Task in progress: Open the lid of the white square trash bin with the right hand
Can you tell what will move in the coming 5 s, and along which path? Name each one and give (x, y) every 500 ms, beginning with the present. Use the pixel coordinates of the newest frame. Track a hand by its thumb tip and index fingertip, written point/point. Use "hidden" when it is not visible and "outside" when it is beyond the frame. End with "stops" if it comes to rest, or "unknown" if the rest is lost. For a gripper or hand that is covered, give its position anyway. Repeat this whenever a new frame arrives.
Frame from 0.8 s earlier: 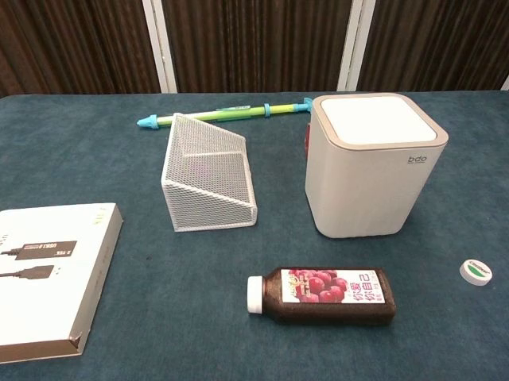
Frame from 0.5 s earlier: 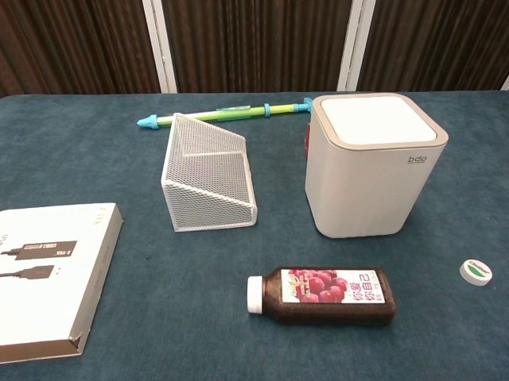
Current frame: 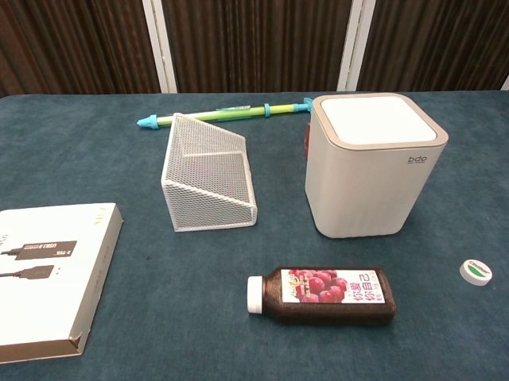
white trash bin lid: (378, 120) (378, 120) (375, 119) (374, 120) (370, 91) (367, 76) stops
right robot hand: outside (486, 136)/(422, 94) (451, 154)/(393, 114) (435, 166)/(379, 126) outside outside (507, 250)/(499, 198) (507, 279)/(474, 234) (503, 290)/(461, 251) (496, 289)/(457, 257) (492, 286)/(460, 262)

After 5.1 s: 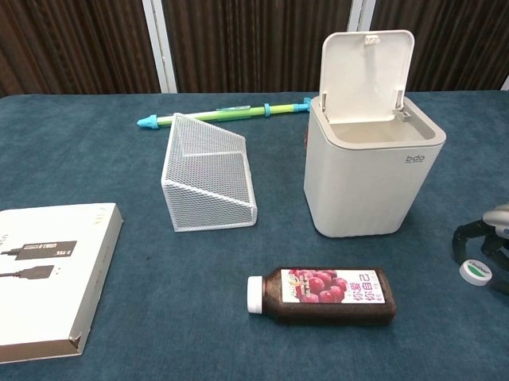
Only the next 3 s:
white bottle cap with green logo: (476, 272) (480, 273) (499, 225) (499, 135) hidden hidden hidden
right robot hand: (491, 285)/(461, 263) (493, 283)/(468, 264) (507, 237)/(487, 216) (497, 146)/(474, 118) (435, 139)/(405, 81) outside outside

